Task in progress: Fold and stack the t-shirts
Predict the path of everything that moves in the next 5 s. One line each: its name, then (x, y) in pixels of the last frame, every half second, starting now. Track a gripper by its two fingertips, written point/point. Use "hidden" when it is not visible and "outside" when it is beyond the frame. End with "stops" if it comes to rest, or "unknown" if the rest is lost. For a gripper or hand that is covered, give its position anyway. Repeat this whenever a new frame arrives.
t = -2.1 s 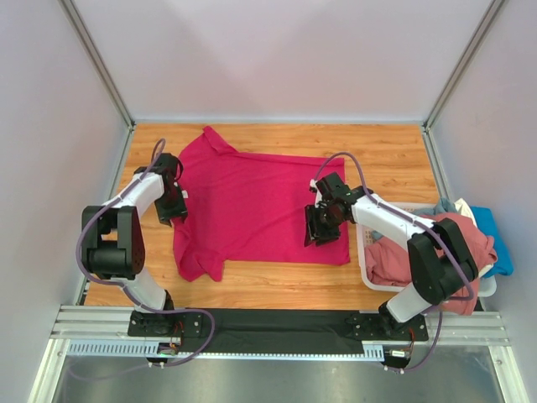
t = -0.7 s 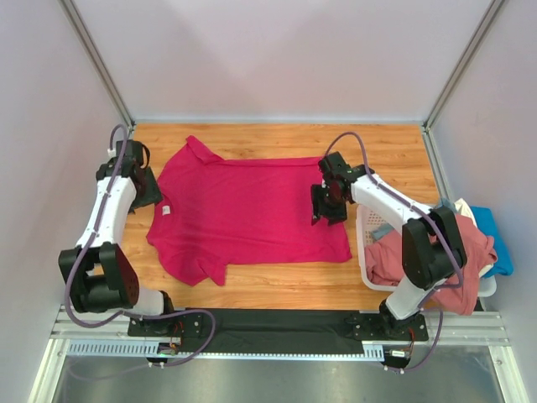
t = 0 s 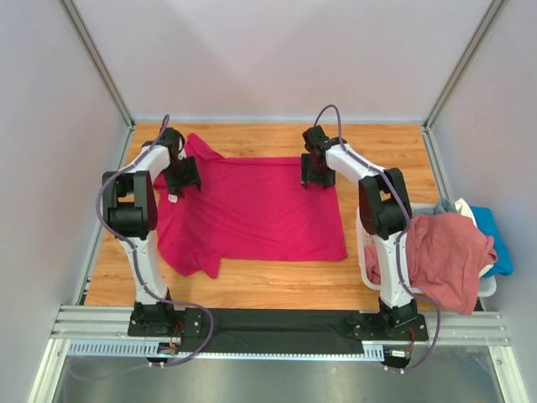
magenta t-shirt: (244, 209) (252, 187) (252, 186) (252, 186) (252, 186) (251, 187) (249, 192) stops
robot's left gripper: (185, 196)/(201, 190) (176, 185)/(194, 179) (181, 242)/(199, 229) (190, 246)/(199, 235) (190, 245)/(193, 241) (185, 236)/(185, 236) (172, 236)/(172, 236) (161, 239)/(175, 227) (183, 231)/(195, 221) (176, 216)/(195, 205) (154, 230)/(174, 218)
robot's right gripper: (308, 188)/(324, 188) (323, 170)/(341, 171) (246, 214)/(262, 211) (224, 244)/(236, 243) (222, 246)/(229, 247) (228, 250)/(228, 250) (229, 250)/(229, 250) (241, 252)/(253, 253) (272, 223)/(285, 222) (273, 209)/(287, 207) (208, 265)/(213, 263)

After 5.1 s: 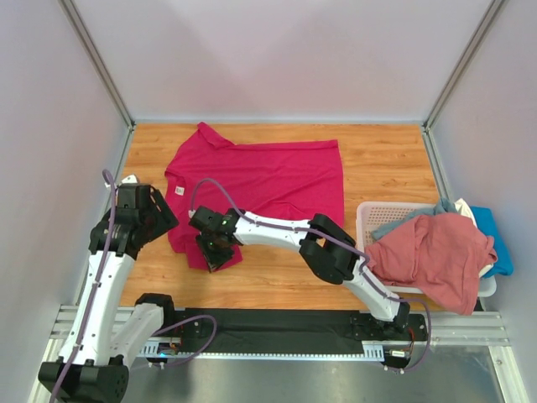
magenta t-shirt: (249, 193) (247, 196) (247, 196) (247, 196) (247, 198) (248, 206) stops
robot's left gripper: (154, 232)/(173, 220) (152, 243)/(172, 231) (172, 253)/(190, 241) (186, 256)/(202, 242) (185, 228)/(199, 216) (169, 249)/(185, 236) (180, 177)/(194, 167) (204, 157)/(214, 147) (209, 154)/(217, 146) (219, 151)/(222, 148) (220, 148)/(220, 148)
robot's right gripper: (211, 269)/(216, 267) (226, 298)/(236, 293) (220, 255)/(233, 250) (259, 235)/(274, 233) (315, 214)/(322, 214) (332, 236)/(339, 237) (318, 158)/(334, 162) (328, 158)/(338, 164) (329, 151)/(337, 157) stops

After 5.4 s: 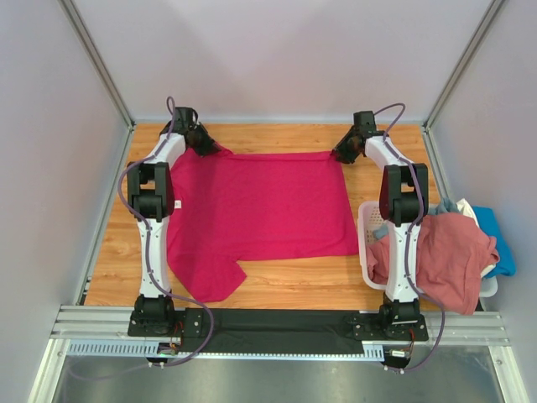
robot's left gripper: (221, 150)/(221, 150) (221, 143)/(221, 143) (218, 152)/(218, 152) (220, 174)/(225, 171) (202, 137)/(205, 136) (210, 166)/(216, 163) (203, 169)/(213, 166) (202, 168)/(211, 165) (210, 165)/(216, 163) (211, 166)/(212, 166) (208, 155)/(208, 155)
robot's right gripper: (333, 155)/(337, 159) (336, 153)/(336, 153) (337, 158)/(337, 158) (339, 164)/(339, 164) stops

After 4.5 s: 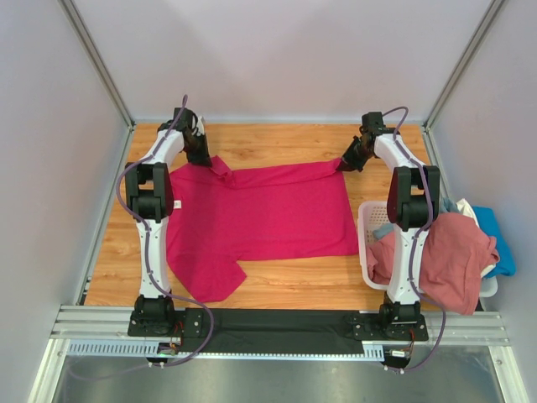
robot's left gripper: (211, 166)/(212, 166) (208, 155)/(208, 155) (185, 133)/(185, 133) (181, 160)/(181, 160) (171, 184)/(171, 184) (173, 210)/(173, 210) (161, 201)/(180, 191) (170, 185)/(183, 178) (173, 184)/(185, 178) (168, 186)/(179, 180) (173, 181)/(173, 181)
robot's right gripper: (338, 170)/(338, 170) (337, 168)/(337, 168) (336, 165)/(336, 165) (335, 173)/(335, 173) (336, 177)/(336, 177) (338, 184)/(338, 184) (339, 156)/(349, 161) (333, 161)/(342, 166) (331, 166)/(339, 171) (330, 170)/(338, 174) (333, 173)/(333, 173)

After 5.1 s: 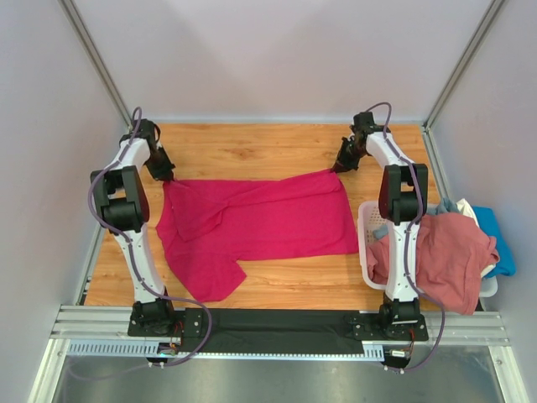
robot's left gripper: (173, 180)/(173, 180) (166, 175)/(168, 173) (154, 173)/(166, 166) (172, 191)/(184, 183) (163, 188)/(178, 180) (173, 190)/(173, 190) (172, 205)/(172, 205) (161, 190)/(168, 187) (163, 183)/(173, 177) (172, 185)/(180, 180) (171, 185)/(179, 180)
robot's right gripper: (334, 172)/(334, 172) (337, 166)/(337, 166) (341, 165)/(351, 170) (333, 173)/(343, 181) (331, 177)/(337, 182) (334, 181)/(334, 181) (336, 181)/(336, 181) (339, 176)/(342, 178) (286, 177)/(296, 179) (229, 205)/(236, 208) (220, 208)/(224, 210)

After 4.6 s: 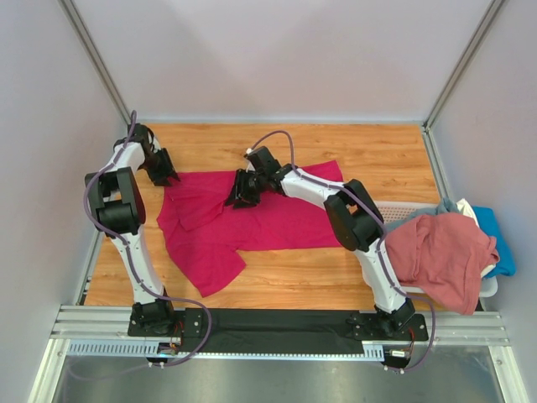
magenta t-shirt: (247, 217) (247, 217) (247, 217) (247, 217) (247, 217) (247, 216) (247, 214) (248, 202) (248, 195) stops
robot's left gripper: (172, 185)/(179, 180) (171, 185)/(179, 180) (171, 185)/(179, 181) (171, 186)/(179, 182) (171, 186)/(178, 182) (167, 185)/(177, 179) (185, 193)/(194, 188) (188, 169)/(196, 163) (173, 175)/(185, 168) (186, 260)/(196, 253) (183, 258)/(193, 249)
robot's right gripper: (226, 205)/(233, 207) (220, 208)/(224, 210) (219, 210)/(219, 210) (228, 208)/(228, 208) (232, 211)/(232, 211) (272, 196)/(284, 198) (318, 176)/(331, 177) (317, 158)/(332, 159) (325, 154)/(344, 156) (321, 202)/(341, 205) (324, 205)/(344, 209)

